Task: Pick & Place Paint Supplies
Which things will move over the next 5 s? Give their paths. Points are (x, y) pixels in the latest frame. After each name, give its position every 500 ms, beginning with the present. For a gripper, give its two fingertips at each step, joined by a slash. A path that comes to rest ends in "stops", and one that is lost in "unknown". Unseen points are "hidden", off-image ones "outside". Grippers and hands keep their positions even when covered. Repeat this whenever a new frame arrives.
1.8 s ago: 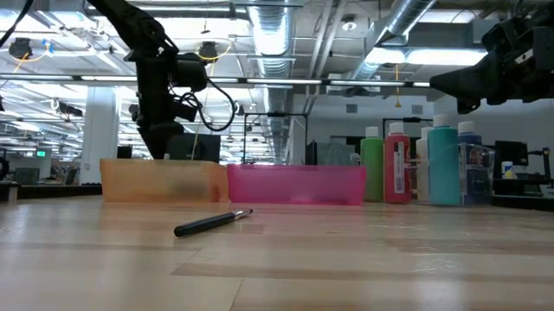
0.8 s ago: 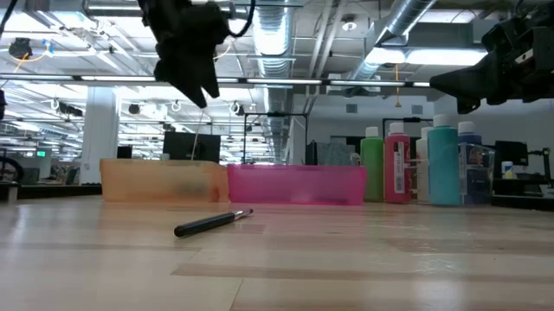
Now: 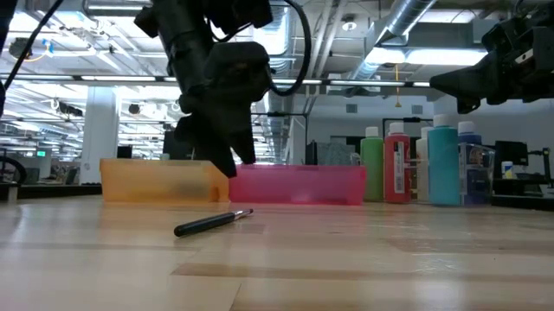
black-handled paintbrush: (214, 222) (214, 222) (219, 222) (232, 222) (224, 220) (208, 221) (221, 223) (224, 223) (223, 222) (216, 220) (229, 187)
robot's left gripper: (233, 176)/(249, 165) (244, 203)/(260, 197) (228, 216)/(242, 216) (203, 221)/(208, 223) (224, 163)/(221, 162) (193, 172)/(184, 162) (237, 150)/(203, 152) (280, 202)/(226, 209) (261, 243)/(222, 252) (248, 245)/(247, 245) (278, 202)/(278, 202)

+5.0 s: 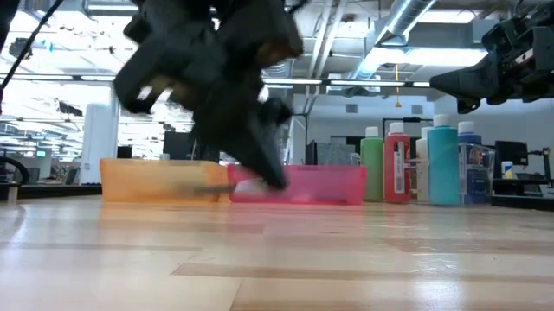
black-handled paintbrush: (229, 187) (272, 45) (284, 64) (279, 107) (274, 150) (274, 174) (278, 185) (281, 197) stops
robot's left gripper: (278, 202)/(278, 202) (324, 11)/(324, 11) (315, 28)/(315, 28) (305, 125)/(305, 125) (296, 149)/(296, 149) (295, 134)/(299, 131) outside (137, 14)/(137, 14) (161, 68)/(161, 68) (150, 65)/(150, 65) (147, 69)/(147, 69)

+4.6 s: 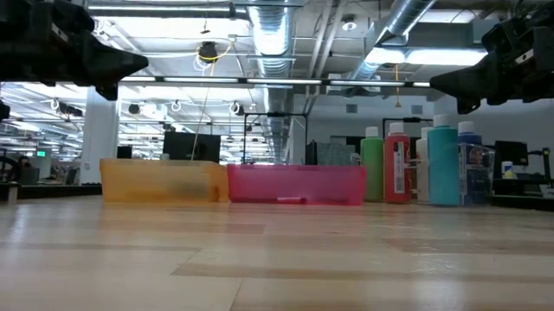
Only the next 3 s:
robot's left gripper: (148, 62)/(148, 62) (148, 73)/(148, 73) (149, 81)/(149, 81) (143, 34)/(143, 34) (142, 29)/(142, 29) stops

